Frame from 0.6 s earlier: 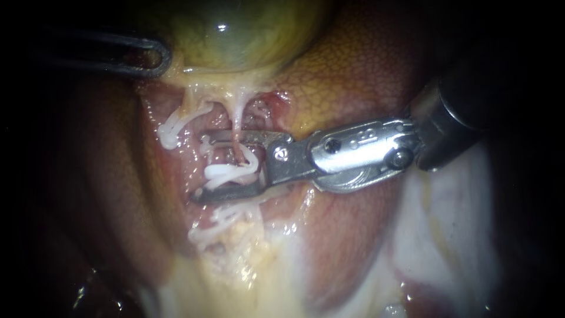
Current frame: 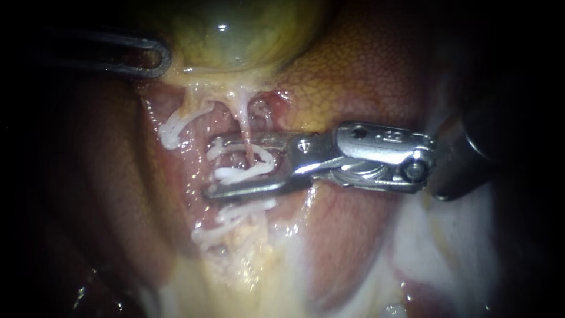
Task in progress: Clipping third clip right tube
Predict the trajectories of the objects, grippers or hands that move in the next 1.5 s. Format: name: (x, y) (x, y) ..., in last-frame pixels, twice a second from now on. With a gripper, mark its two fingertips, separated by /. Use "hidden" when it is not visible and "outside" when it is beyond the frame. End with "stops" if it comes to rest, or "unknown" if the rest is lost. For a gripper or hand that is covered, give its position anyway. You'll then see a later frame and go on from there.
white surgical clip: (241, 164) (242, 154) (241, 139) (240, 125)
right gripper: (205, 193)/(211, 143) (210, 176)/(207, 136) (207, 159)/(207, 121) (205, 141)/(207, 105)

